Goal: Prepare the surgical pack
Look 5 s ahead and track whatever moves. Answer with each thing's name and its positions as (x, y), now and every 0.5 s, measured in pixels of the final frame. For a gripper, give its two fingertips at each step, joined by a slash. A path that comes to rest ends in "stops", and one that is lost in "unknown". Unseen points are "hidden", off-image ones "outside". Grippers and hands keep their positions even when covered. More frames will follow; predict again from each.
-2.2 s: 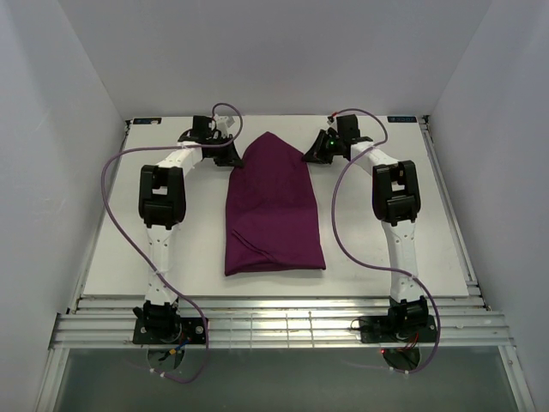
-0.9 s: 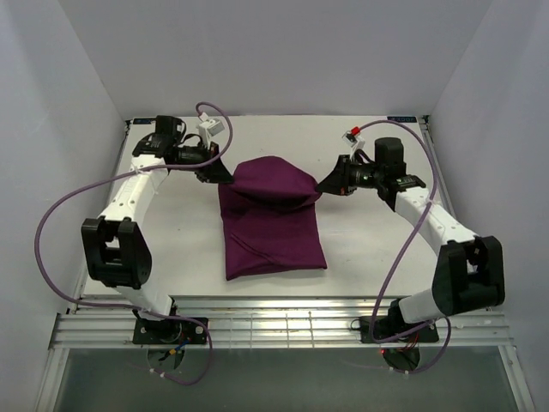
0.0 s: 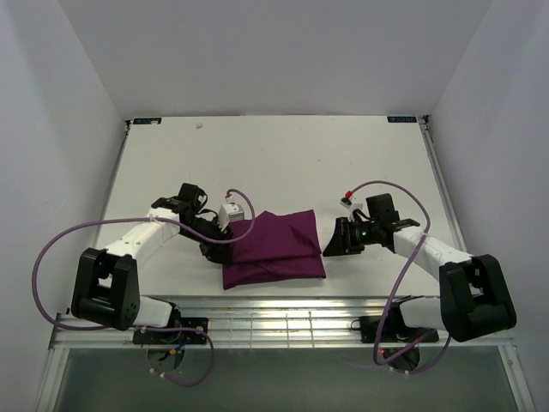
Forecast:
purple cloth-wrapped pack: (273, 248) (271, 248) (271, 248) (272, 248) (273, 243) (274, 215) (274, 205) stops
robot's left gripper: (229, 257)/(233, 264) (221, 237)/(228, 263) (206, 216)/(225, 221) (222, 239)/(233, 238) (232, 236)/(235, 235) (238, 196)/(242, 195) (216, 182)/(231, 185) (218, 153)/(234, 156) (221, 177)/(237, 178) stops
robot's right gripper: (324, 253)/(330, 252) (323, 230)/(334, 230) (314, 221)/(324, 225) (310, 225)/(316, 227) (311, 226)/(311, 226) (310, 180)/(312, 181) (319, 173)/(331, 177) (294, 142)/(305, 143) (268, 171)/(278, 174) (270, 175)/(275, 177) (273, 187)/(273, 187)

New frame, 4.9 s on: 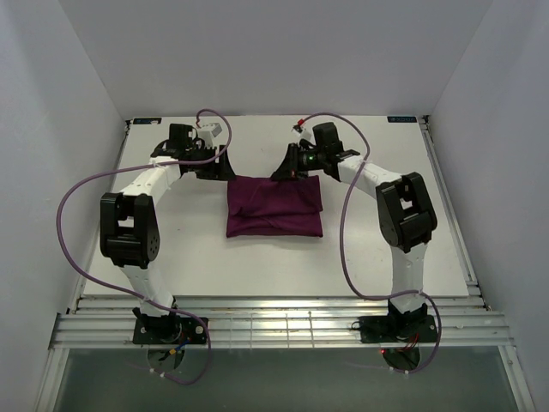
robot's left gripper: (221, 177)/(236, 178) (221, 177)/(236, 179) (236, 182)/(249, 193) (257, 215)/(258, 239) (258, 217)/(259, 232) (259, 222)/(259, 222) (259, 222)/(260, 225) (258, 219)/(259, 226) (257, 218)/(259, 227) (257, 221)/(258, 223) (259, 218)/(259, 219)
robot's right gripper: (272, 177)/(272, 178) (269, 238)/(271, 237) (282, 243)/(288, 235) (290, 241)/(297, 239) (293, 238)/(300, 236) (294, 238)/(299, 237) (288, 231)/(290, 231) (287, 231)/(291, 231) (287, 231)/(291, 231) (287, 231)/(291, 231) (282, 232)/(286, 232)

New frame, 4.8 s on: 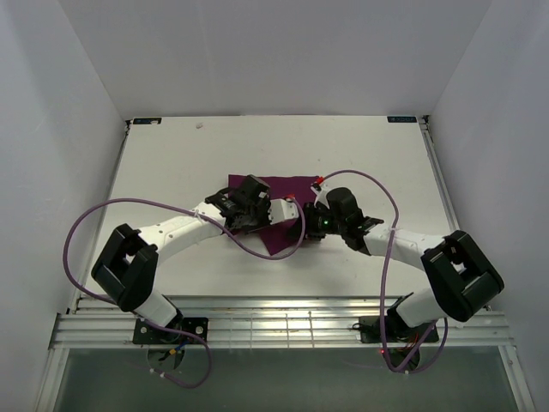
purple cloth-wrapped pack: (274, 209) (274, 209) (274, 209) (275, 207) (275, 206) (273, 204) (270, 203) (266, 203) (265, 203) stops
robot's right gripper: (286, 233)/(290, 233) (281, 231)/(283, 231) (273, 222)/(273, 222) (267, 229)/(267, 229) (267, 217)/(267, 217) (267, 210)/(268, 211) (287, 208)/(287, 208) (286, 205)/(286, 206) (266, 214)/(266, 215) (265, 208)/(265, 208) (296, 202)/(296, 202)

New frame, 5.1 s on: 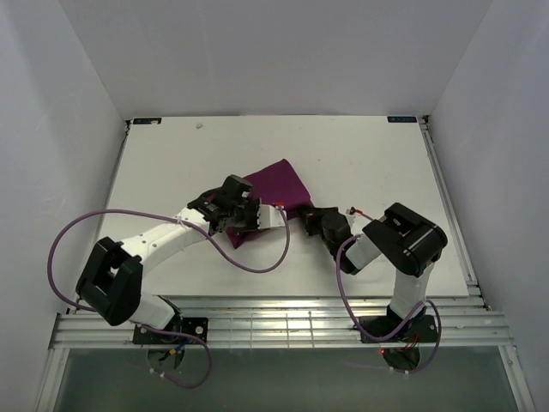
purple cloth-wrapped pack: (262, 203) (261, 204) (262, 204) (262, 204) (263, 204) (269, 204) (318, 190) (369, 178) (379, 175) stops
robot's left gripper: (255, 222)/(255, 222) (252, 222)/(252, 236) (253, 212)/(257, 239) (207, 173)/(227, 177) (205, 214)/(221, 210) (222, 206)/(227, 204) (237, 188)/(251, 185) (231, 177)/(248, 176) (227, 177)/(244, 176) (213, 179)/(233, 181) (198, 223)/(220, 228)
robot's right gripper: (301, 205)/(301, 205) (311, 218)/(312, 220) (340, 211)/(352, 221) (298, 159)/(313, 160) (291, 187)/(301, 187) (304, 191)/(305, 191) (353, 184)/(355, 185) (409, 174)/(411, 174) (419, 172)/(443, 175) (400, 187)/(430, 189) (385, 213)/(412, 219)

